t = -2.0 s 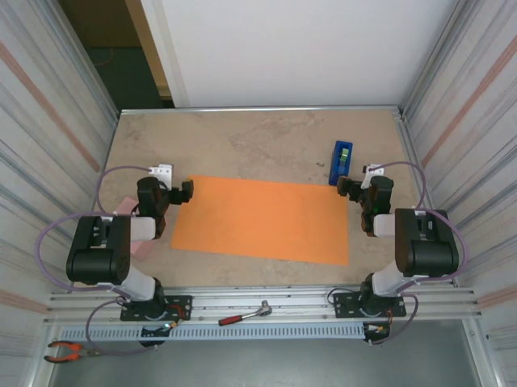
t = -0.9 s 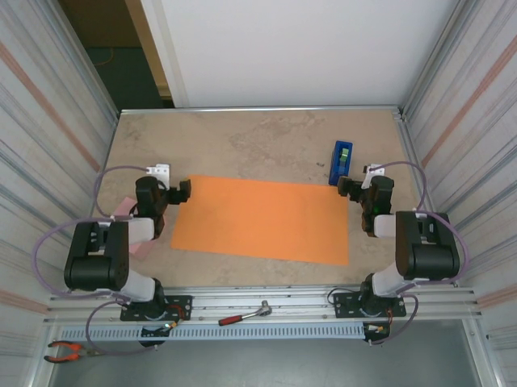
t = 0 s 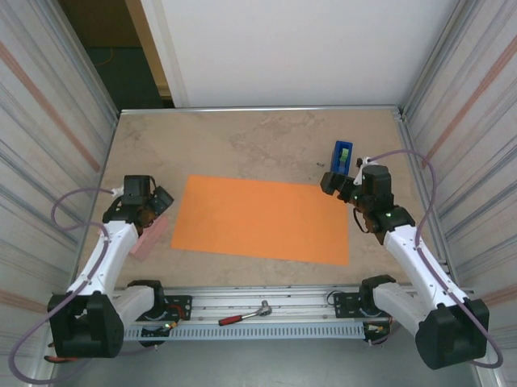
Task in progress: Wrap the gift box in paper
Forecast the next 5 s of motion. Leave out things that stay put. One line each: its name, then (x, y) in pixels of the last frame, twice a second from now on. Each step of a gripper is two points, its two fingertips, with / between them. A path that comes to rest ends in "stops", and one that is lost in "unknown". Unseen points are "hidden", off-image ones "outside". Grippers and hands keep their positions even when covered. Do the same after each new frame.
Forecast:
pink gift box: (138, 227) (141, 212) (156, 160) (193, 155) (229, 150) (237, 149) (237, 149) (240, 149) (251, 154) (262, 181) (266, 208)
robot's left gripper: (140, 219)/(163, 198) (141, 203)/(162, 184) (160, 145)/(181, 133) (217, 131)/(239, 127) (258, 138)/(278, 136) (197, 140)/(212, 133) (210, 151)/(223, 144) (220, 151)/(228, 147) (230, 155)/(239, 152) (243, 189)/(253, 186) (245, 212)/(256, 210)
robot's right gripper: (328, 177)/(353, 184) (315, 186)/(340, 192) (315, 188)/(340, 195) (318, 191)/(343, 198) (312, 189)/(336, 197) (280, 149)/(300, 159) (255, 141)/(269, 151) (252, 142)/(259, 148) (265, 149)/(271, 154) (277, 181)/(285, 184) (277, 203)/(289, 207)

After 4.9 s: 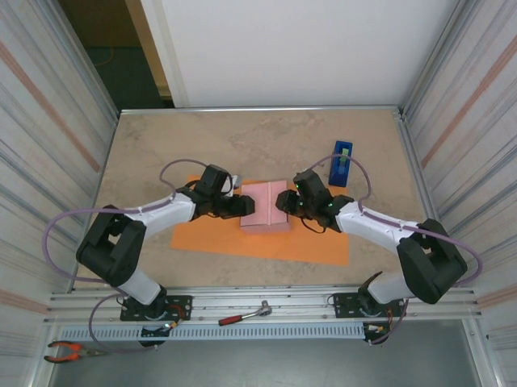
pink gift box: (265, 206) (271, 215) (261, 212) (251, 208) (238, 199) (241, 196) (242, 194) (242, 194) (249, 196) (255, 198) (255, 198)
orange wrapping paper: (263, 219) (264, 222) (255, 218) (246, 215) (234, 210) (236, 206) (237, 204) (237, 204) (242, 204) (247, 205) (247, 205)
robot's left gripper: (244, 211)/(255, 209) (233, 204)/(244, 200) (231, 204)/(242, 197) (216, 203)/(226, 193) (193, 199)/(202, 187) (191, 198)/(202, 186) (199, 190)/(213, 181) (201, 194)/(215, 184) (201, 194)/(215, 185) (203, 193)/(217, 184) (213, 197)/(228, 189)
robot's right gripper: (278, 201)/(286, 204) (285, 205)/(305, 214) (310, 214)/(317, 218) (302, 220)/(305, 222) (279, 198)/(283, 200) (280, 189)/(285, 191) (281, 176)/(291, 181) (293, 201)/(301, 205) (298, 205)/(306, 210) (310, 215)/(319, 220) (303, 202)/(317, 210)

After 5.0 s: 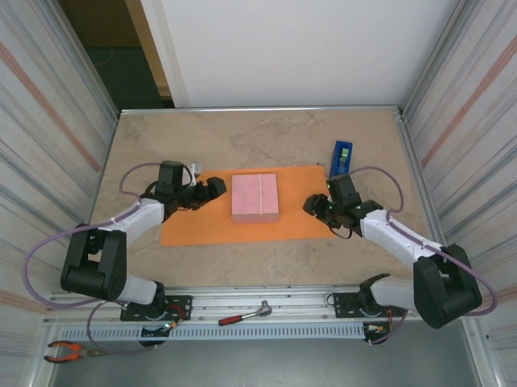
robot's left gripper: (212, 196)/(226, 188) (223, 201)/(237, 194) (234, 203)/(242, 199) (233, 201)/(240, 198) (230, 203)/(238, 199) (228, 204)/(236, 200) (228, 203)/(236, 198) (228, 201)/(235, 198) (228, 196)/(235, 192) (227, 201)/(235, 197) (226, 201)/(235, 196)
robot's right gripper: (307, 206)/(319, 213) (273, 191)/(291, 198) (272, 195)/(280, 198) (272, 194)/(278, 196) (270, 195)/(276, 198) (265, 196)/(275, 199) (265, 195)/(275, 198) (267, 192)/(274, 195) (268, 192)/(275, 195) (266, 193)/(274, 196) (264, 189)/(279, 195)

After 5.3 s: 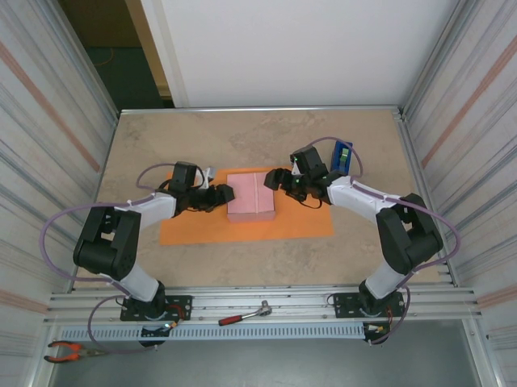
robot's left gripper: (226, 201)/(235, 196) (227, 197)/(237, 193) (230, 197)/(244, 195) (285, 206)/(303, 216) (309, 213)/(327, 226) (310, 218)/(328, 233) (311, 219)/(326, 233) (314, 220)/(323, 229) (303, 216)/(310, 223) (307, 210)/(314, 215) (307, 210)/(314, 216)
robot's right gripper: (267, 183)/(284, 190) (268, 183)/(285, 191) (279, 177)/(302, 188) (329, 155)/(352, 176) (353, 146)/(374, 171) (355, 146)/(376, 170) (348, 150)/(369, 171) (355, 161)/(373, 181) (344, 185)/(357, 205) (332, 191)/(340, 207) (318, 193)/(325, 205)

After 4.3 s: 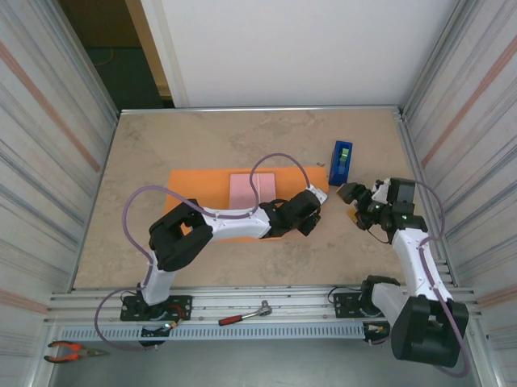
orange wrapping paper: (247, 204) (247, 204) (247, 204) (246, 204) (245, 203) (236, 202) (229, 202) (227, 202) stops
robot's left gripper: (308, 210)/(314, 216) (307, 210)/(314, 216) (304, 208)/(315, 218) (296, 198)/(309, 209) (270, 184)/(286, 193) (237, 171)/(258, 176) (234, 167)/(256, 169) (237, 175)/(257, 176) (246, 178)/(252, 178) (242, 184)/(243, 184) (237, 187)/(238, 187)
robot's right gripper: (337, 192)/(347, 209) (322, 192)/(330, 206) (316, 192)/(323, 204) (317, 195)/(322, 204) (320, 208)/(320, 208) (295, 197)/(295, 197) (263, 196)/(264, 196) (254, 201)/(255, 201) (251, 201)/(252, 201) (262, 180)/(275, 186) (258, 188)/(261, 189)

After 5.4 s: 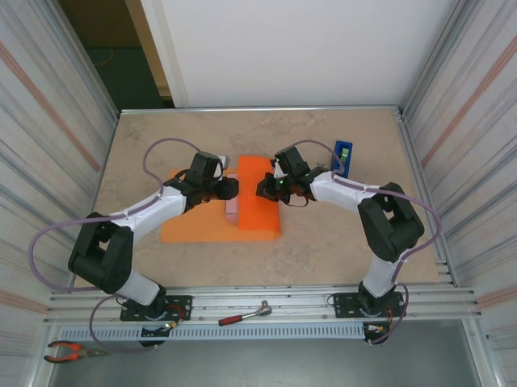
robot's right gripper: (257, 193)/(258, 193) (257, 195)/(258, 196) (255, 195)/(256, 195) (260, 190)/(261, 191) (256, 191)/(257, 191) (256, 191)/(256, 192) (255, 191)/(257, 192) (260, 180)/(267, 183) (265, 180)/(269, 182) (259, 176)/(259, 177) (258, 182)/(258, 183)

